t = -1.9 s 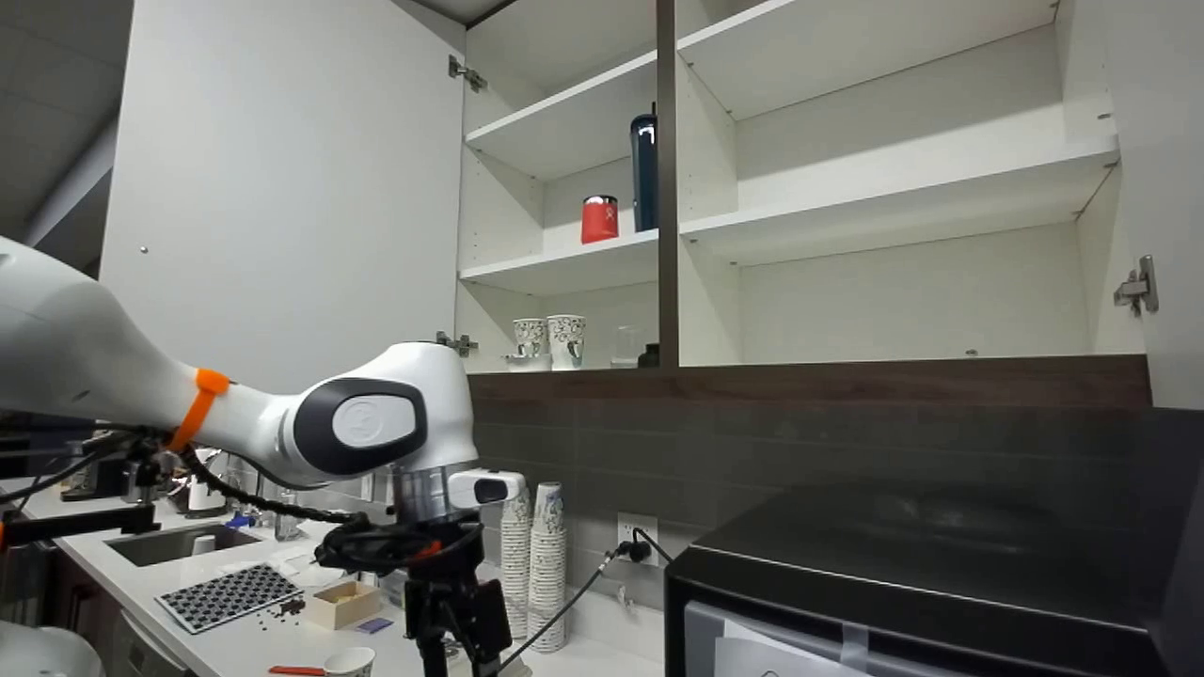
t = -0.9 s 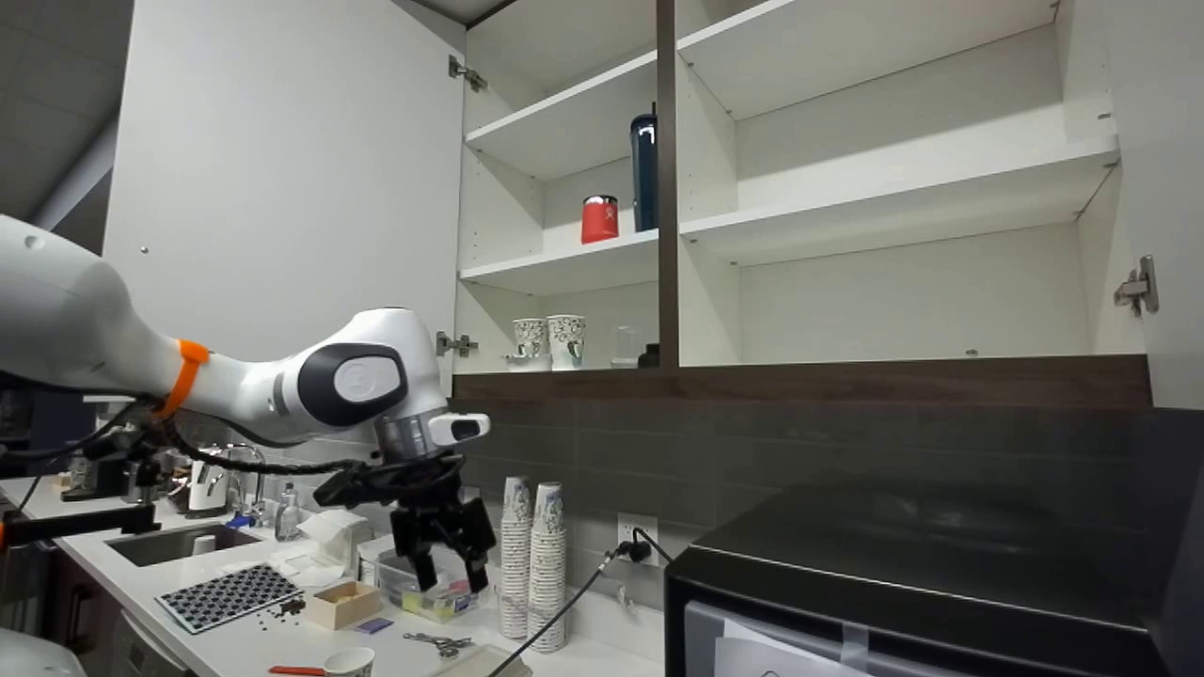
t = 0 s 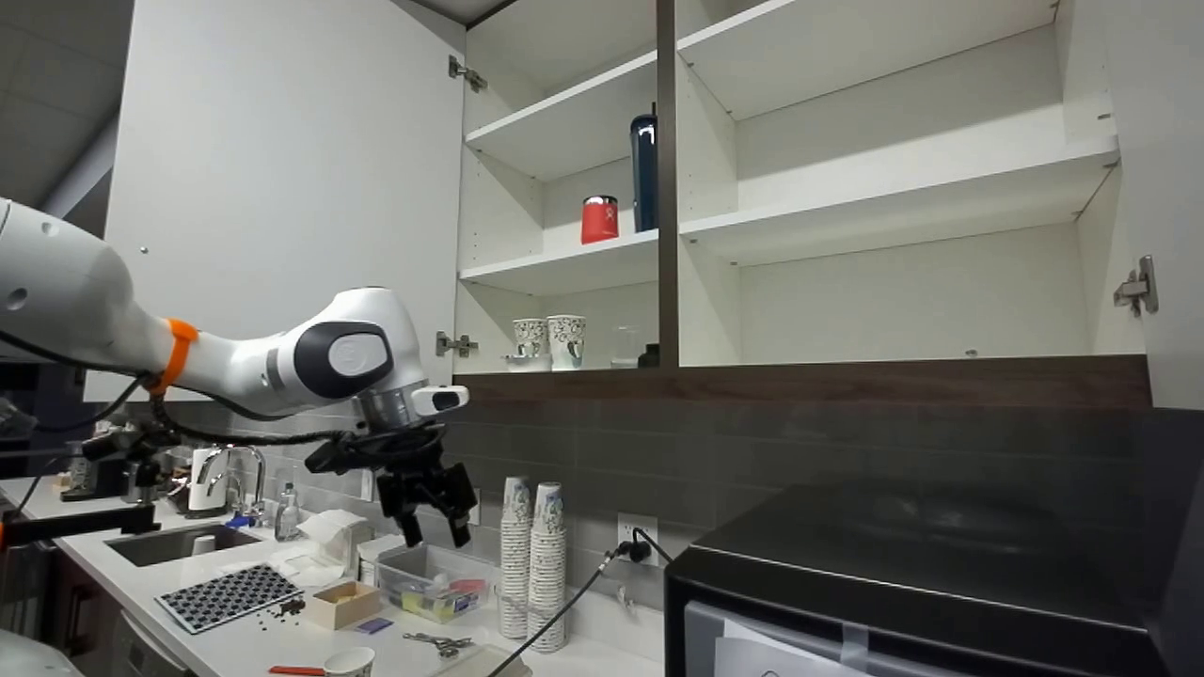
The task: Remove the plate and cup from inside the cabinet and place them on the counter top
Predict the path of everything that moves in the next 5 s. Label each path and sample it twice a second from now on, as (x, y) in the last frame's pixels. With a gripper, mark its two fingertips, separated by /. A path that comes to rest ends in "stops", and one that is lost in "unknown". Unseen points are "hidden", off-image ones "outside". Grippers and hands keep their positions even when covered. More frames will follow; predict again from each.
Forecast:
gripper: (466, 544)/(420, 546) (444, 492)/(415, 476) (444, 462)/(422, 443) (444, 428)/(436, 403) (470, 387)/(471, 358) (499, 372)/(502, 342) (511, 365)/(513, 340) (518, 364)/(520, 344) (524, 366)/(526, 349) (527, 366)/(528, 356) (532, 365)/(533, 357)

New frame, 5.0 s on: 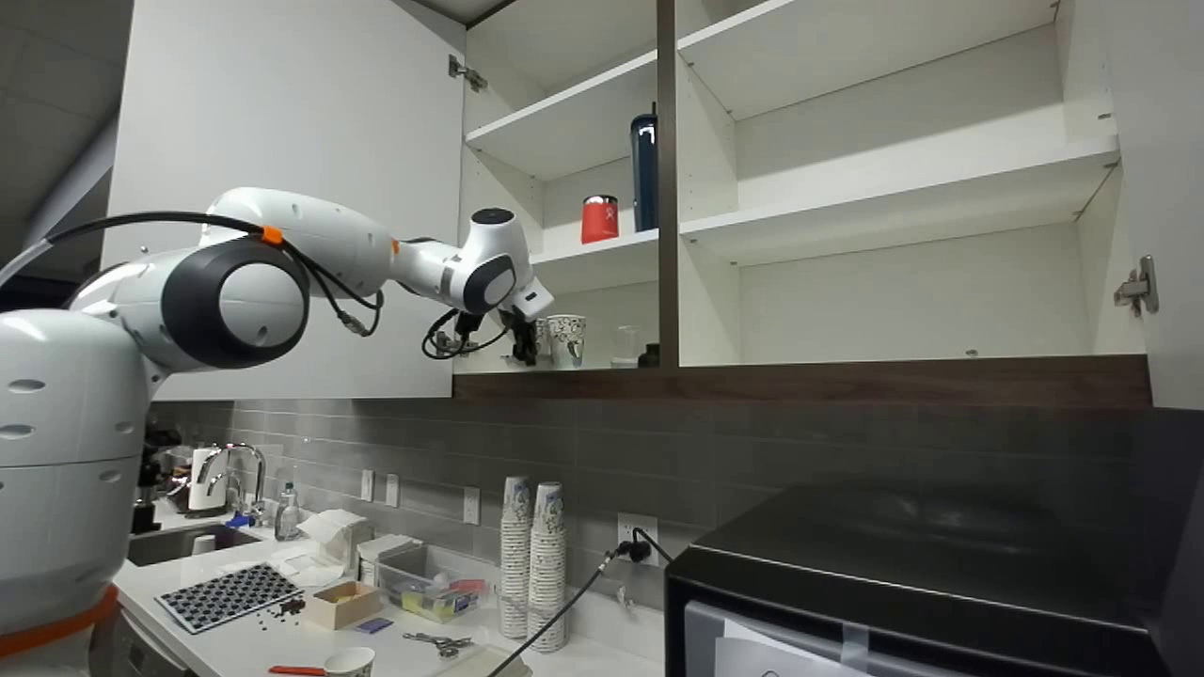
patterned paper cup: (538, 342) (541, 342) (542, 342) (530, 339) (504, 338) (469, 342) (446, 362) (436, 389) (443, 410) (466, 450) (489, 502)
small white plastic plate: (534, 363) (535, 363) (536, 363) (526, 359) (501, 359) (470, 364) (448, 386) (437, 414) (444, 436) (466, 475) (489, 525)
gripper: (532, 365)/(533, 357) (532, 367)/(533, 360) (532, 363)/(532, 362) (526, 360)/(526, 359) (502, 357)/(502, 356) (470, 363)/(470, 362) (451, 384)/(451, 383) (443, 421)/(443, 419) (442, 423)/(441, 422) (477, 477)/(477, 476) (498, 525)/(498, 524)

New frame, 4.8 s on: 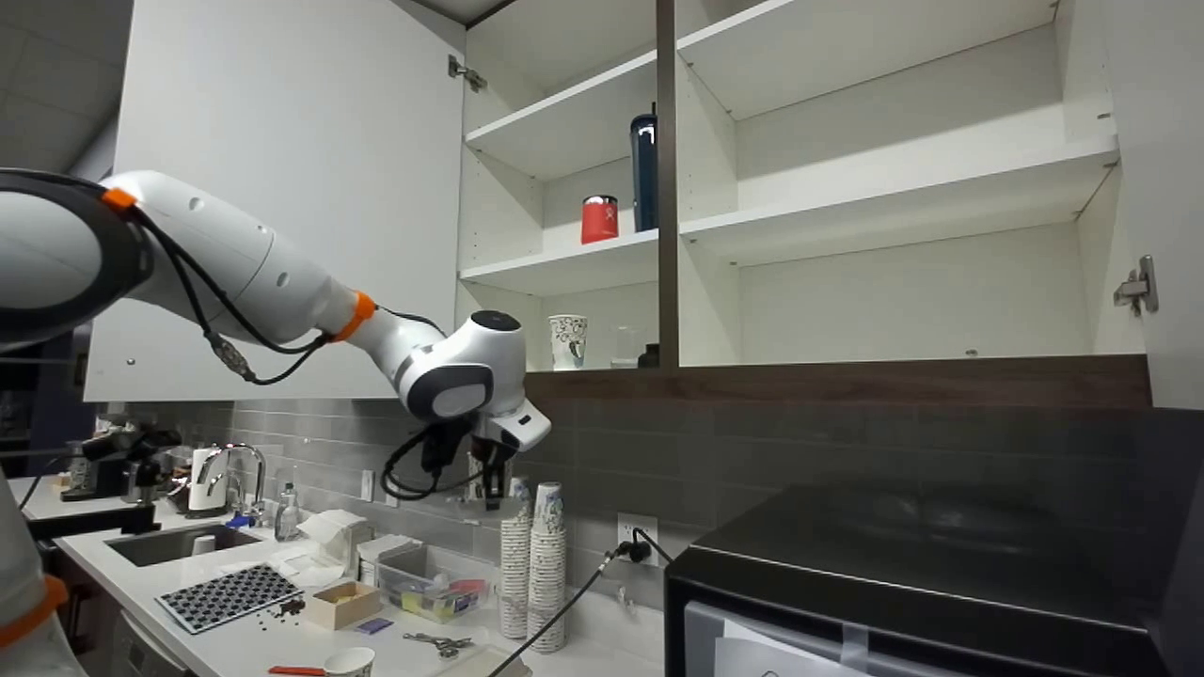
patterned paper cup: (485, 489) (494, 522) (511, 544) (525, 576) (532, 625) (537, 650) (538, 651) hidden hidden hidden hidden
small white plastic plate: (485, 512) (494, 545) (511, 567) (526, 599) (534, 649) (539, 672) (540, 673) hidden hidden hidden hidden
gripper: (492, 508)/(492, 507) (501, 545)/(501, 543) (515, 548)/(515, 546) (532, 597)/(531, 595) (539, 640)/(539, 639) (545, 661)/(545, 659) (546, 671)/(546, 669) outside outside outside outside

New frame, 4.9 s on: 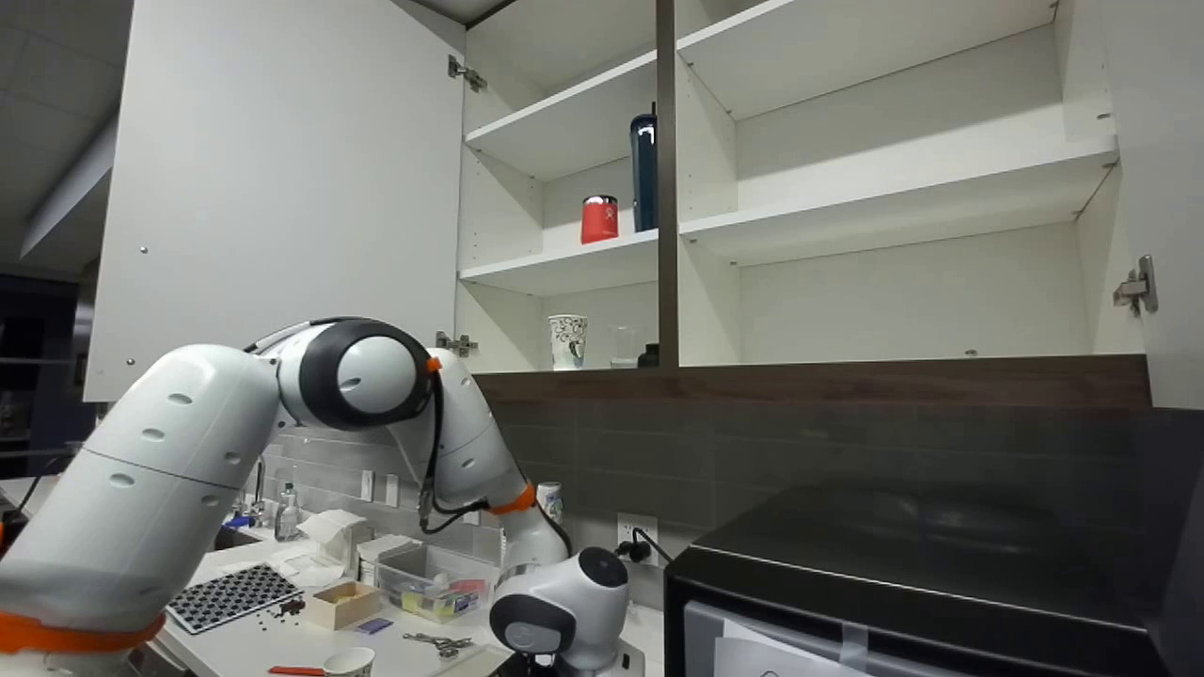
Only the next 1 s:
gripper: outside outside/(526, 673) outside/(487, 637)

